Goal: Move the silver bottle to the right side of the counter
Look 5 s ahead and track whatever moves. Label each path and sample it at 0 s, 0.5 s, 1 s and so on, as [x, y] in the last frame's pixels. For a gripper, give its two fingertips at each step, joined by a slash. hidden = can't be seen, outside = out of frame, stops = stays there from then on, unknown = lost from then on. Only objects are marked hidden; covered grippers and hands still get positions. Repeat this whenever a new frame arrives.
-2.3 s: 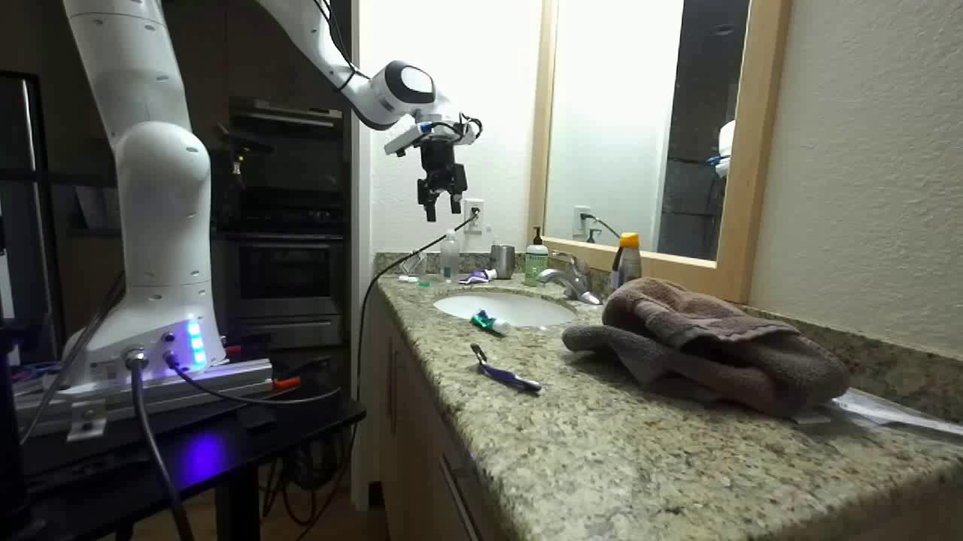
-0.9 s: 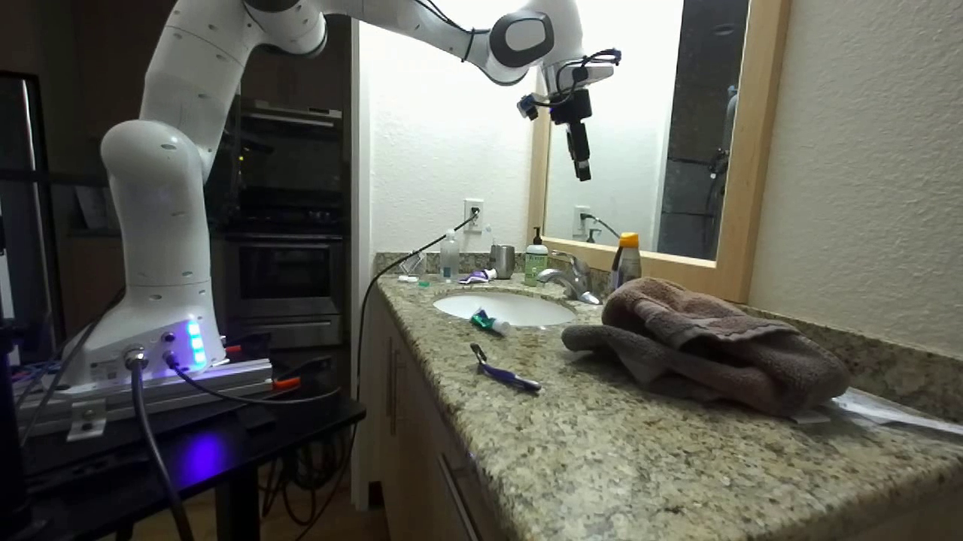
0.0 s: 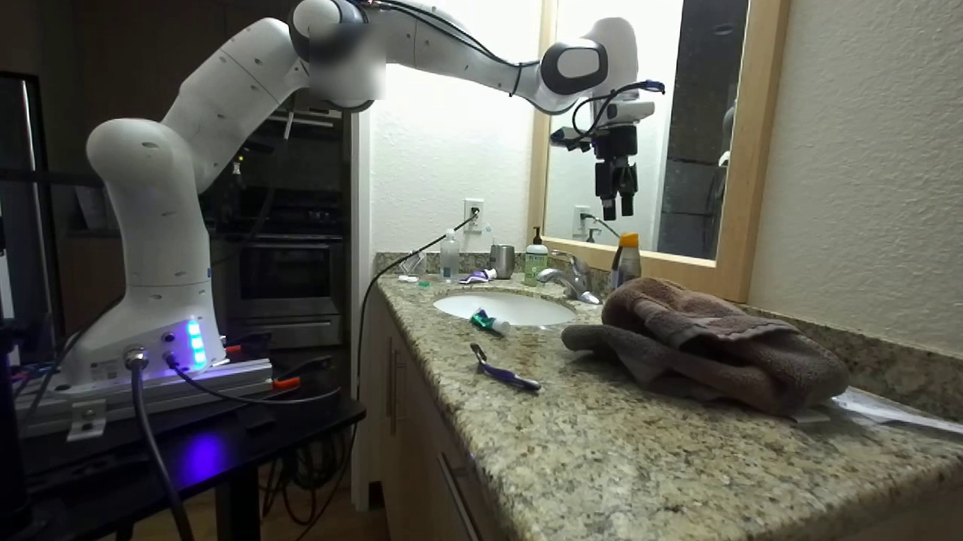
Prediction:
silver spray bottle with orange cap: [624, 278] [624, 278] [624, 278] [624, 278] [625, 277] [630, 276] [629, 238] [636, 204] [650, 191] [638, 220] [638, 270]
gripper: [612, 221]/[627, 217] [596, 224]/[616, 225] [602, 218]/[628, 220] [600, 241]/[634, 244] [601, 264]/[637, 268] [616, 277]/[640, 279] [617, 249]/[634, 250] [638, 180]/[647, 183] [645, 171]/[660, 175] [625, 185]/[659, 184] [611, 242]/[658, 243]

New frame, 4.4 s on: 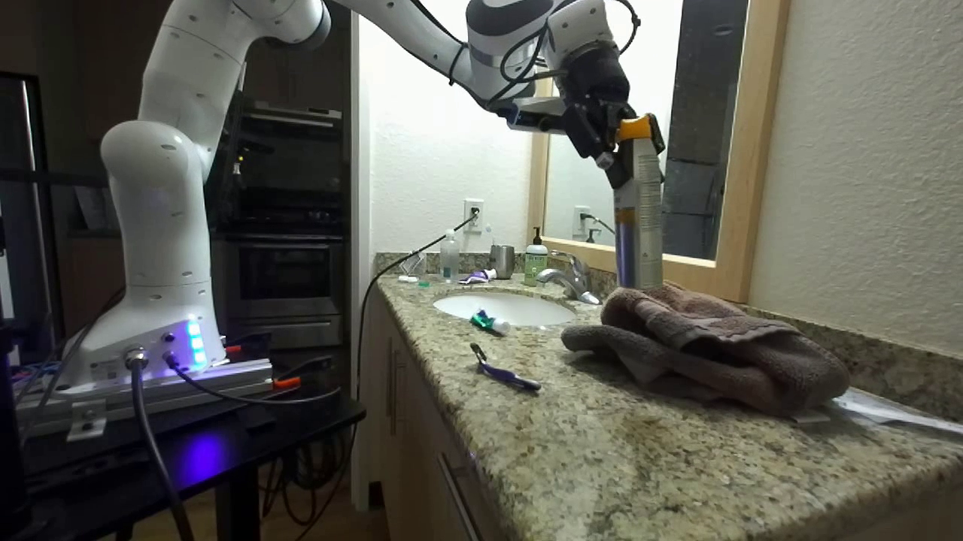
silver spray bottle with orange cap: [638, 210] [638, 260] [638, 310] [666, 324] [682, 337] [695, 346] [704, 346] [697, 344] stops
gripper: [627, 182]/[658, 184] [613, 226]/[658, 226] [616, 281]/[674, 290] [644, 288]/[707, 298] [655, 322]/[710, 329] [678, 321]/[731, 327] [687, 318]/[774, 326] [672, 223]/[726, 224] [627, 139]/[658, 142] [555, 131]/[573, 135] [534, 138]/[550, 141]

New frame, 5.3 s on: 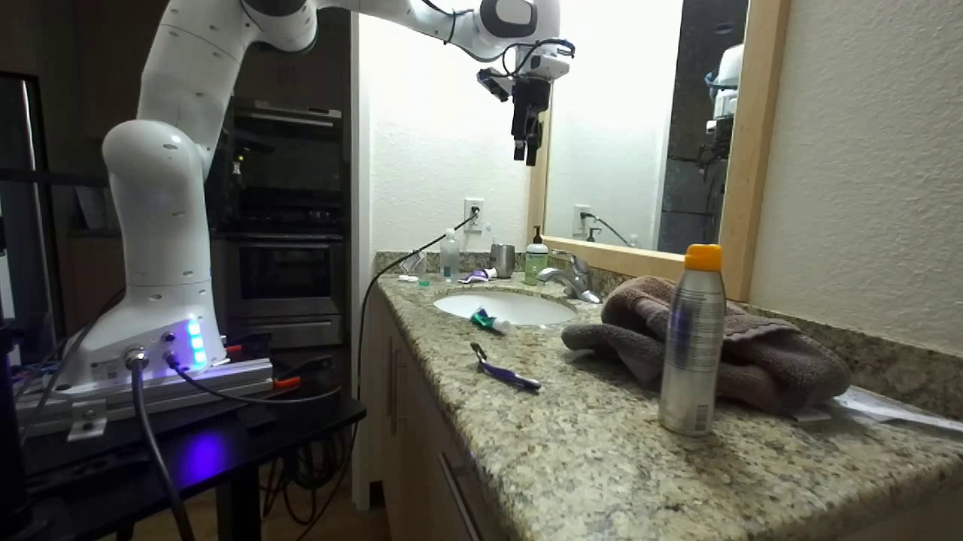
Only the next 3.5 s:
gripper: [521, 163]/[531, 168] [547, 181]/[551, 188] [563, 193]/[568, 198] [553, 218]/[557, 224] [545, 233]/[549, 238] [548, 242]/[555, 244] [547, 251]/[559, 252] [540, 255]/[557, 262]

